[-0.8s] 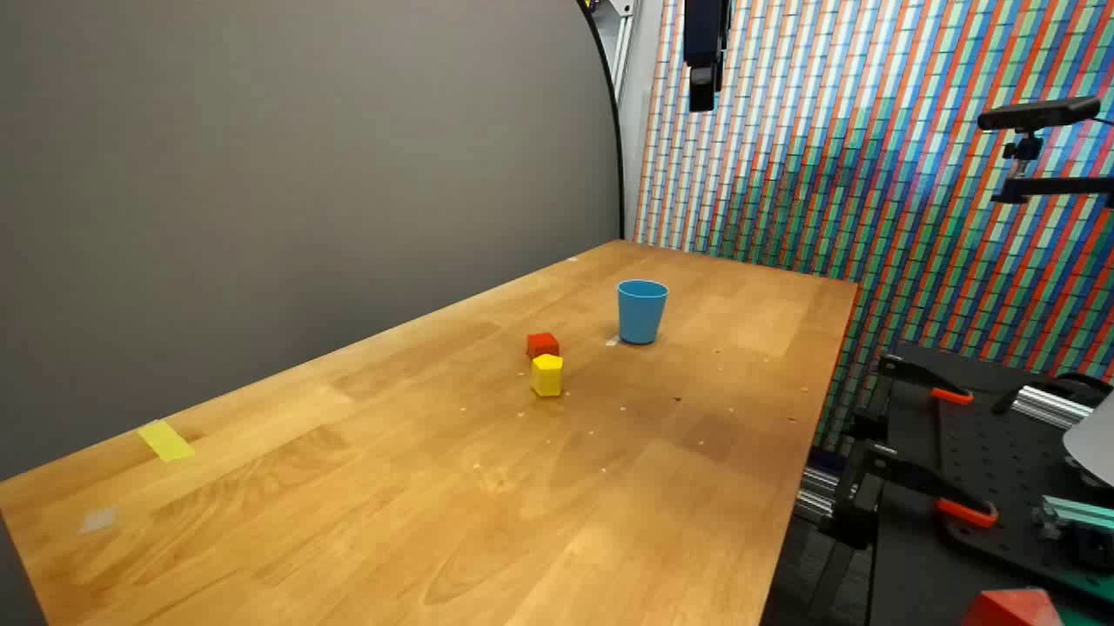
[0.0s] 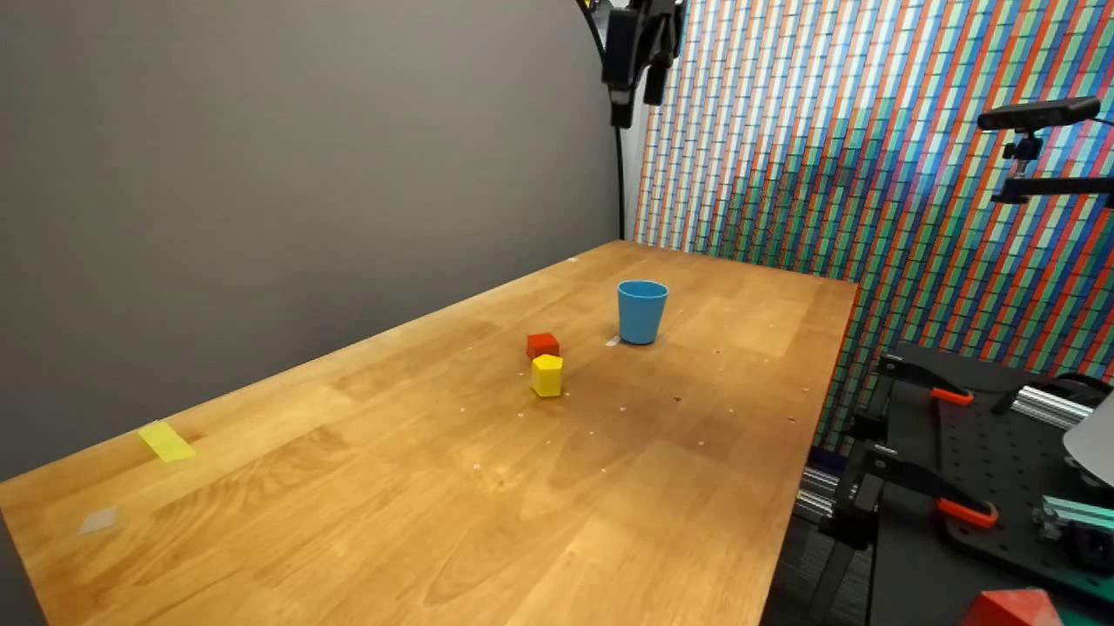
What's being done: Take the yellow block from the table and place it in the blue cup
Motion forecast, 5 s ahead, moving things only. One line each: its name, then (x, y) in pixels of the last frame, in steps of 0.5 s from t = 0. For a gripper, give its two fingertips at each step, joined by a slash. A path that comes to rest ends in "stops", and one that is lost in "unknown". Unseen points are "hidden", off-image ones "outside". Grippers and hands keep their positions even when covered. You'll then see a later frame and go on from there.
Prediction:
yellow block: (547, 376) (547, 376) (547, 376) (547, 376) (547, 376) (550, 371) (574, 329) (608, 301) (642, 273) (660, 257) hidden
gripper: (647, 106)/(618, 128) (570, 240)/(535, 263) (527, 323)/(483, 342) (535, 343)/(487, 367) (564, 366)/(515, 393) (561, 376)/(535, 390) (584, 329)/(561, 338) (627, 241)/(603, 246) (675, 260)/(651, 264) (670, 260)/(647, 264) (662, 267)/(630, 273)

